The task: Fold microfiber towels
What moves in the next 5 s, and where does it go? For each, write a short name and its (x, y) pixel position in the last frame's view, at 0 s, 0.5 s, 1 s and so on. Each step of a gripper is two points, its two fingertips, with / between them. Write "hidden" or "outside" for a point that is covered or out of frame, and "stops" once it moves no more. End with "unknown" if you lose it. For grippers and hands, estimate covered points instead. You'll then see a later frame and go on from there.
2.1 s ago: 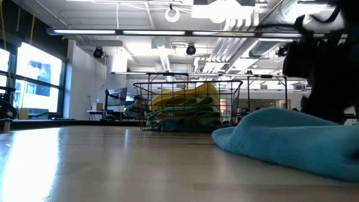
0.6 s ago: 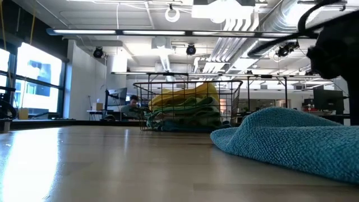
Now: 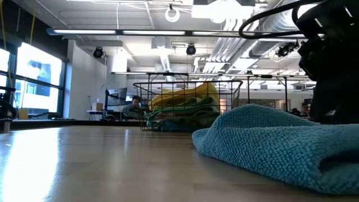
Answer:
blue microfiber towel: (289, 148) (282, 139) (275, 130) (262, 116) (244, 98) (220, 74) (225, 73) (243, 79) (243, 69) (224, 45) (204, 21)
robot's right gripper: (315, 120)/(331, 135) (308, 117)/(315, 125) (279, 86)/(279, 86) outside outside outside outside outside outside outside outside

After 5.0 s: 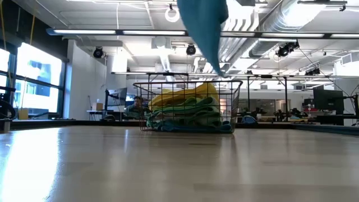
blue microfiber towel: (204, 21) (203, 21) (201, 21) (199, 21) (197, 20) (194, 16) (194, 17) (189, 34) (184, 51) (186, 67) (221, 79)
robot's left gripper: outside outside outside outside outside outside outside outside outside outside (191, 15)/(193, 11)
robot's right gripper: outside outside outside outside outside outside outside outside outside outside (277, 27)/(277, 27)

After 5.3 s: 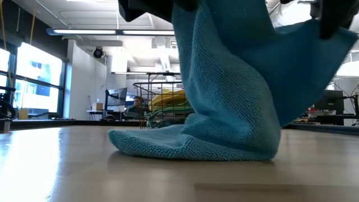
blue microfiber towel: (241, 87) (267, 108) (254, 112) (270, 108) (297, 104) (324, 100) (327, 94) (312, 87) (301, 81) (301, 83) (293, 79)
robot's left gripper: (187, 26)/(194, 14) (161, 52)/(162, 45) (225, 10)/outside (261, 9)/outside (260, 23)/(278, 9) outside outside (267, 10)/outside (260, 52)/(282, 40) (247, 68)/(252, 66) (220, 0)/(220, 0)
robot's right gripper: (325, 39)/(325, 39) outside (286, 37)/(286, 37) outside outside outside outside outside outside outside outside

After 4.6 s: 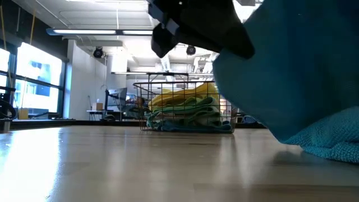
blue microfiber towel: (301, 83) (290, 78) (254, 74) (218, 65) (222, 64) (233, 65) (229, 74) (222, 79) (211, 78) (213, 76) (194, 70)
robot's left gripper: (252, 59)/(253, 59) outside outside outside outside outside outside outside outside outside outside
robot's right gripper: outside outside (285, 7)/(285, 7) outside outside outside outside outside outside outside outside

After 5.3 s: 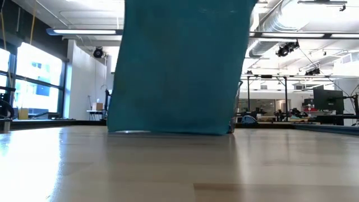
blue microfiber towel: (179, 66) (205, 70) (192, 81) (186, 99) (197, 123) (211, 130) (211, 135) (208, 143) (208, 143) (209, 143) (218, 145)
robot's left gripper: outside outside outside outside (128, 85)/(128, 85) (136, 111)/(136, 111) (135, 113)/(134, 114) (123, 102)/(118, 105) (145, 86)/(141, 83) (129, 139)/(127, 142) (144, 148)/(145, 150)
robot's right gripper: outside outside outside outside (313, 85)/(313, 85) (274, 96)/(274, 96) (271, 98)/(271, 98) (295, 100)/(289, 103) outside outside (355, 121)/outside

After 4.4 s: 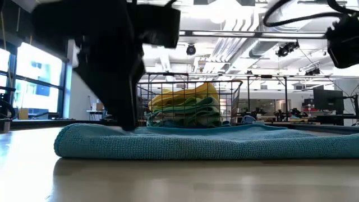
blue microfiber towel: (208, 143) (216, 145) (223, 145) (225, 143) (227, 140) (269, 153) (275, 153) (281, 146) (280, 143) (266, 152) (264, 157)
robot's left gripper: (134, 127)/(131, 129) (139, 148)/(139, 150) (144, 153)/(145, 155) (141, 155)/(141, 158) (136, 158)/(137, 160) (174, 121)/(177, 116) (185, 115)/(189, 108) (175, 115)/(179, 106) (147, 37)/outside (81, 8)/outside (189, 59)/(188, 46)
robot's right gripper: outside (355, 115)/outside (349, 131)/outside outside outside outside outside (358, 84)/(358, 84) (282, 80)/(282, 80) (319, 96)/(319, 96) outside

